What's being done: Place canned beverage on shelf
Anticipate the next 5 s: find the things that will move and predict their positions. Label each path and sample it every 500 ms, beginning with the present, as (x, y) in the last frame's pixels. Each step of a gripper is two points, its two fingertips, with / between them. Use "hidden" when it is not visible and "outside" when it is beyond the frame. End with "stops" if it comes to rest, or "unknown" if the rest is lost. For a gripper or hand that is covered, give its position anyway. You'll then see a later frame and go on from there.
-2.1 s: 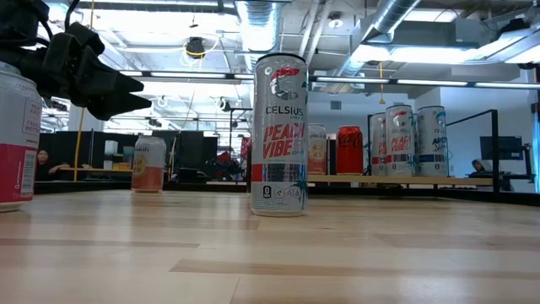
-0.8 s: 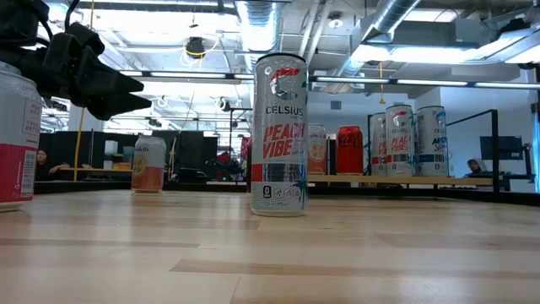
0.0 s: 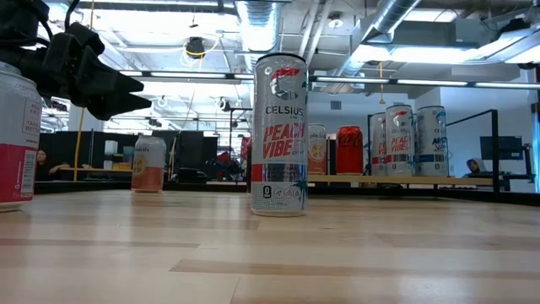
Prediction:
red Coca-Cola can: hidden hidden hidden hidden (510, 132) (403, 123) (370, 118) (363, 119) (359, 122) (362, 131) (364, 139)
robot's right gripper: outside outside outside outside (527, 108)/(528, 117) (391, 115)/(393, 115) (358, 108)/(356, 106) (362, 113)/(357, 111) (366, 113)/(358, 112) (370, 115)/(361, 115) (368, 133)/(358, 133)

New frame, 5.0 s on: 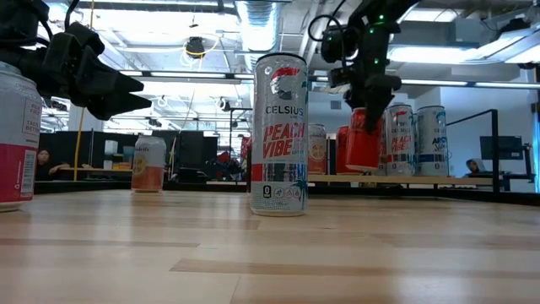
robot's right gripper: (368, 133)/(358, 133) (372, 136)/(362, 136) (367, 135)/(356, 133) (355, 100)/(346, 101) (394, 86)/(389, 98) (393, 137)/(401, 136) (393, 138)/(401, 136) (374, 139)/(374, 139) (374, 142)/(374, 142) (370, 154)/(370, 154) (373, 149)/(373, 149)

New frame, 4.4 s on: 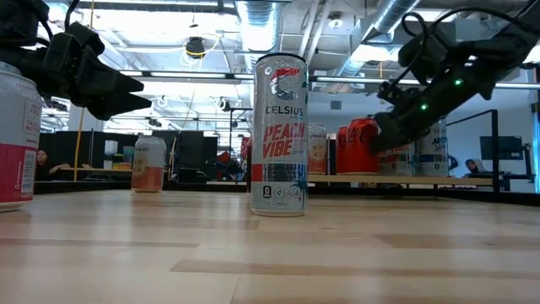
robot's left gripper: (150, 103)/(142, 88) (150, 103)/(142, 88) (150, 103)/(142, 88) (150, 103)/(142, 88) (150, 103)/(142, 88) (150, 103)/(142, 89) (150, 103)/(142, 88) (150, 103)/(142, 88) (148, 110)/(145, 81) (148, 87)/(158, 67) (156, 106)/(174, 103)
robot's right gripper: (369, 153)/(369, 153) (372, 148)/(372, 148) (370, 143)/(370, 143) (369, 141)/(369, 141) (358, 119)/(358, 119) (329, 37)/(329, 37) outside outside (311, 14)/(311, 15) (354, 24)/(353, 25) (382, 74)/(381, 74)

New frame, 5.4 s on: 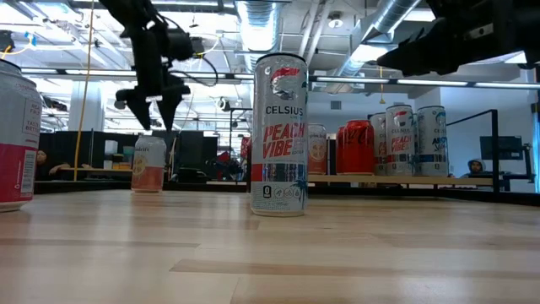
white and pink grapefruit Spindrift can: (148, 164) (152, 164) (153, 164) (152, 164) (150, 164) (149, 164) (151, 161) (182, 118) (229, 70) (283, 64) (327, 112)
robot's left gripper: (151, 129)/(170, 129) (150, 139)/(167, 141) (159, 131)/(177, 131) (155, 140)/(171, 143) (150, 143)/(164, 148) (146, 151)/(160, 155) (146, 150)/(158, 153) (167, 123)/(179, 117) (217, 52)/(227, 35) (277, 54)/(287, 30) (314, 96)/(326, 87)
robot's right gripper: (377, 61)/(377, 61) (379, 61)/(378, 61) (379, 62)/(378, 63) (379, 64)/(378, 65) (380, 66)/(379, 66) (380, 66)/(379, 66) (380, 66)/(379, 66) (380, 66)/(379, 67) (378, 62)/(378, 62) (370, 76)/(370, 76) (384, 88)/(383, 88)

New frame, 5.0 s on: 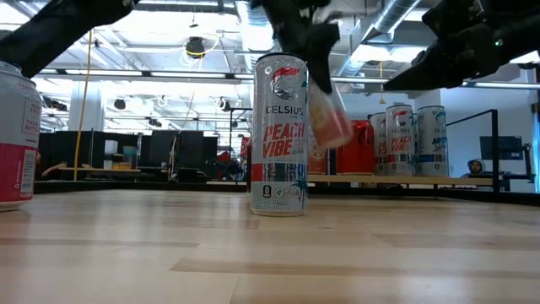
white and pink grapefruit Spindrift can: (327, 112) (315, 126) (313, 135) (312, 136) (311, 136) (313, 135) (313, 137) (311, 141) stops
robot's left gripper: (314, 96)/(326, 87) (303, 113)/(315, 108) (303, 121)/(314, 118) (302, 121)/(313, 119) (303, 121)/(315, 118) (303, 120)/(315, 118) (304, 120)/(317, 117) (303, 120)/(316, 117) (302, 120)/(316, 117) (292, 90)/(306, 86) (229, 43)/(238, 39)
robot's right gripper: (384, 88)/(383, 88) (382, 94)/(382, 94) (382, 94)/(382, 94) (382, 94)/(382, 94) (382, 94)/(382, 94) (383, 94)/(382, 94) (383, 94)/(382, 94) (383, 94)/(382, 94) (383, 94)/(382, 95) (374, 87)/(374, 87) (334, 112)/(334, 112)

